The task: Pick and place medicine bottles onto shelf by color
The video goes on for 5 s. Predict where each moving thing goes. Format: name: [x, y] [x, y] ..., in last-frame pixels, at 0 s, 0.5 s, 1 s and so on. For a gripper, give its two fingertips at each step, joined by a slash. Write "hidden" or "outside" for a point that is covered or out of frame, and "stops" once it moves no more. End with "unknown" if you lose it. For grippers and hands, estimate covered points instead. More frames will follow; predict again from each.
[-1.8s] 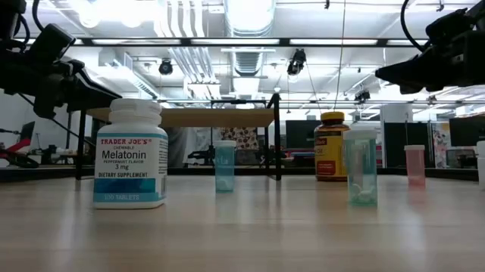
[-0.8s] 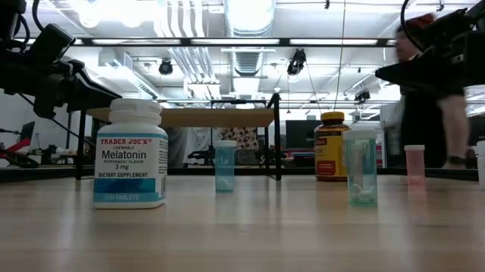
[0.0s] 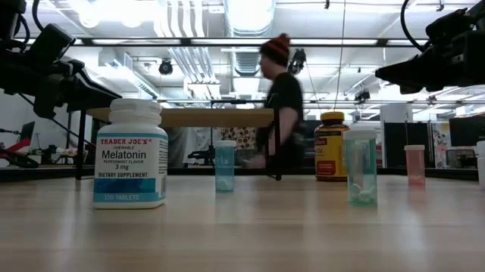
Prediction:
robot's left gripper: [121, 104]/[120, 106] [121, 104]/[121, 106] [121, 104]/[120, 106] [128, 52]/[128, 49] [114, 7]/[114, 2] outside outside stops
robot's right gripper: [376, 99]/[374, 99] [376, 99]/[374, 99] [376, 99]/[374, 99] [371, 74]/[370, 76] [371, 54]/[370, 57] [372, 36]/[371, 39] [343, 27]/[343, 30] [323, 55]/[328, 61] [327, 107]/[334, 105] [323, 124]/[331, 126] [323, 127]/[328, 129]

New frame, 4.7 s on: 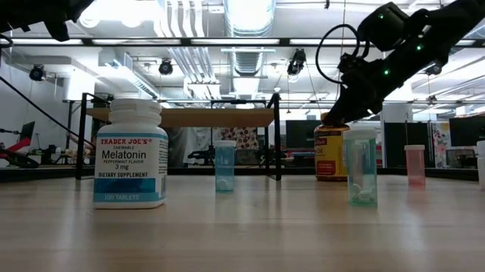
fish oil bottle with yellow cap: [332, 147] [332, 142] [286, 112] [240, 82] [203, 59] [203, 68] [203, 76] [203, 83] [200, 83] [177, 84] [165, 85]
robot's right gripper: [322, 128]/[330, 130] [322, 119]/[327, 121] [301, 19]/[303, 28] [235, 8]/[232, 19] [207, 41]/[204, 49] [207, 61]/[203, 68] [207, 55]/[203, 64] [225, 36]/[224, 42] [223, 89]/[223, 89] [191, 78]/[191, 78] [187, 83]/[187, 83]

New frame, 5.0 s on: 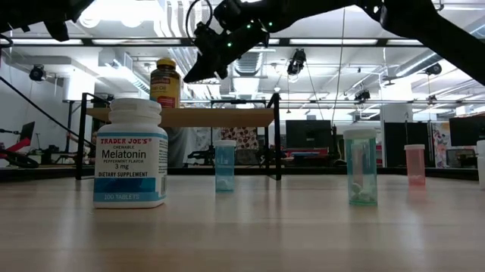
fish oil bottle with yellow cap: [165, 85] [158, 85] [151, 86] stops
robot's left gripper: outside outside outside outside outside outside [188, 50]/[191, 45] [167, 110]/[171, 108] [147, 130]/[153, 129] [134, 141]/[158, 137] [137, 153]/[162, 152]
robot's right gripper: [187, 83]/[187, 83] [176, 80]/[176, 80] [208, 30]/[208, 30] [281, 16]/[281, 16] [319, 46]/[319, 46] [331, 47]/[331, 47] [356, 22]/[356, 22] [362, 47]/[362, 47] [362, 37]/[362, 37] [364, 42]/[364, 42] [364, 42]/[364, 42]

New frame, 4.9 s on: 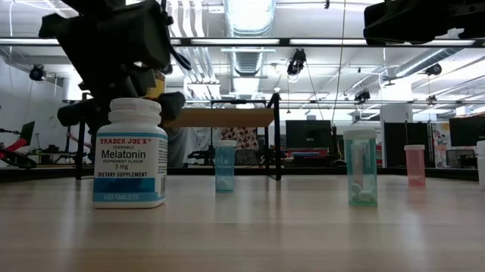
orange pill vial: hidden hidden hidden hidden hidden hidden [199, 80] [229, 89] [236, 96] stops
robot's left gripper: [136, 152]/[162, 151] [140, 157]/[165, 156] [145, 165]/[167, 166] [149, 164]/[163, 164] [154, 153]/[168, 153] [206, 74]/[216, 74] [198, 82]/[210, 83] [230, 90]/[240, 88] [231, 96]/[242, 95] [228, 99]/[243, 97] [228, 76]/[243, 71]

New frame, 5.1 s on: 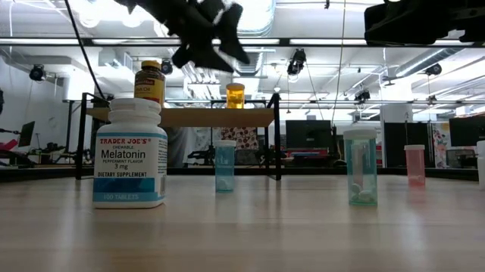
blue pill vial: [224, 166] [224, 166] [224, 166] [225, 161] [226, 156] [217, 115] [205, 65] [202, 82] [200, 96] stops
robot's left gripper: [236, 68]/[249, 60] [236, 84]/[245, 71] [223, 133]/[229, 130] [224, 155]/[231, 156] [226, 154]/[228, 154] [235, 80]/[238, 77] [202, 65]/[206, 63] [200, 90]/[204, 89] [199, 93]/[205, 92] [194, 82]/[201, 80] [215, 46]/[217, 40]

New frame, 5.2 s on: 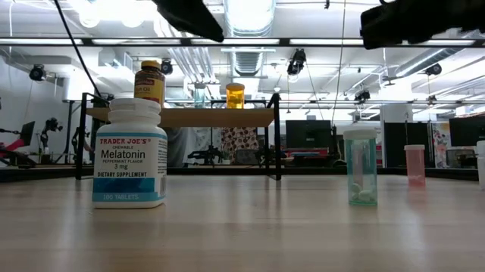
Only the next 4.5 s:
small pink pill vial: [356, 165] [356, 165] [356, 165] [356, 165] [356, 165] [354, 161] [350, 150] [311, 80] [269, 63] [256, 91]
robot's left gripper: [224, 39]/[222, 33] [229, 18]/[229, 14] [213, 1]/outside [194, 2]/outside [195, 2]/outside [195, 3]/outside [195, 5]/[198, 2] [195, 5]/[198, 2] [195, 1]/outside [192, 3]/[196, 4]
robot's right gripper: [360, 40]/[360, 40] [349, 16]/[348, 16] [326, 43]/[316, 55] [366, 123]/[354, 123] [355, 162]/[346, 159] [348, 163]/[343, 160] [349, 158]/[345, 157] [302, 61]/[302, 62] [266, 55]/[267, 56] [254, 92]/[255, 93]

